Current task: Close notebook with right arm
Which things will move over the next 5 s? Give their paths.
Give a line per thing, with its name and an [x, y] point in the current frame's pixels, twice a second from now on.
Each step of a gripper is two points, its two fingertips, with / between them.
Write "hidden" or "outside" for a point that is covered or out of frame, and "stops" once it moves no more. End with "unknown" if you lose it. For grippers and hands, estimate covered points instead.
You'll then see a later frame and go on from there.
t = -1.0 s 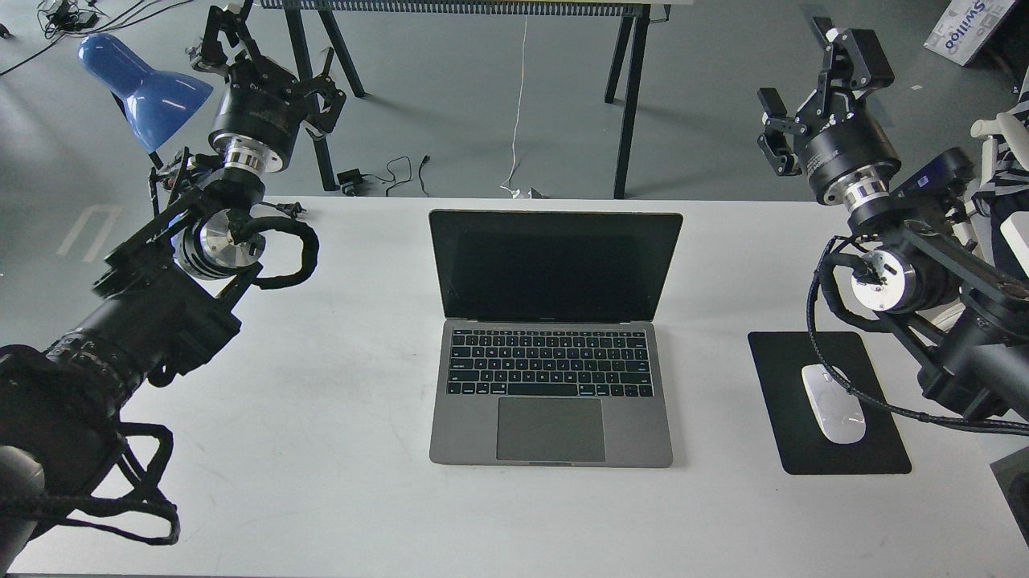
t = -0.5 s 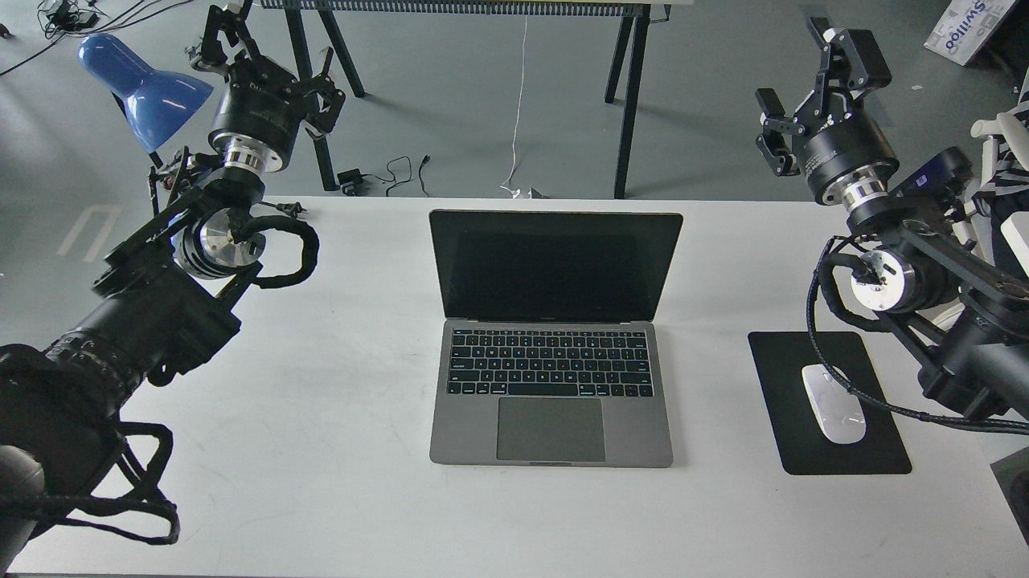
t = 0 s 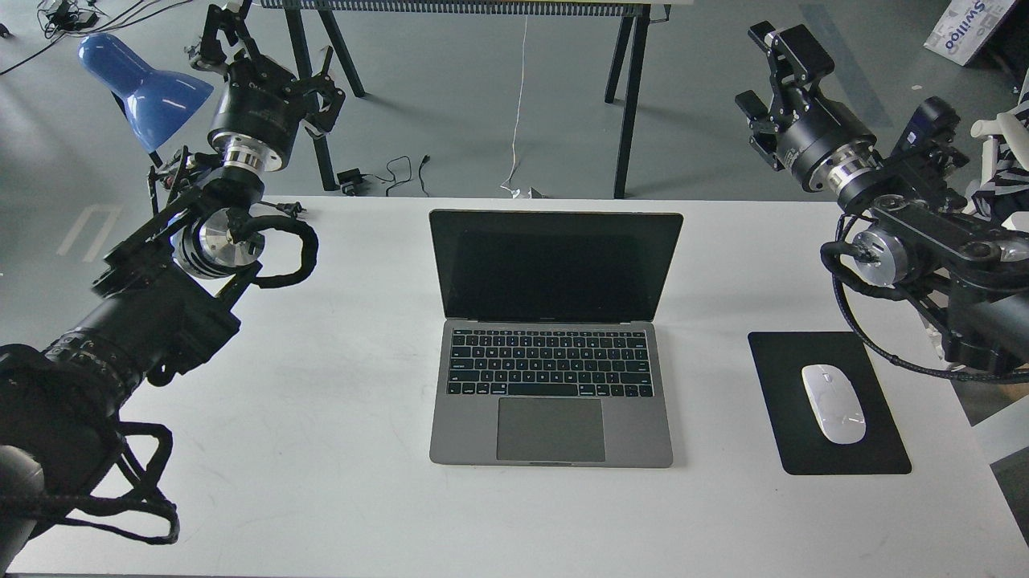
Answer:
gray laptop: [553, 337] [553, 337] [553, 337] [553, 343] [552, 362] [551, 384] stops
robot's right gripper: [751, 29]/[739, 92] [660, 75]/[675, 125] [610, 108]/[633, 151] [574, 130]/[596, 174] [592, 193]/[616, 233] [576, 260]/[603, 295] [567, 330]/[600, 356] [572, 376]/[610, 392] [580, 383]/[618, 396] [578, 393]/[617, 401] [576, 175]/[600, 207]

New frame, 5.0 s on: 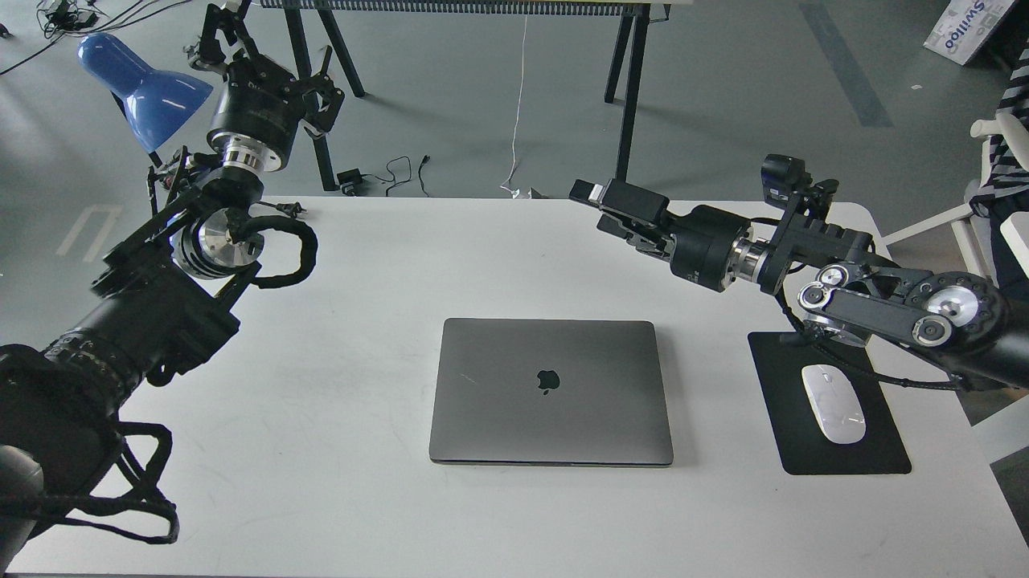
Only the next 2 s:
robot's right gripper: [571, 201]/[597, 230] outside/[718, 15] outside/[724, 48] [761, 17]/[715, 82] [755, 11]/[710, 77]

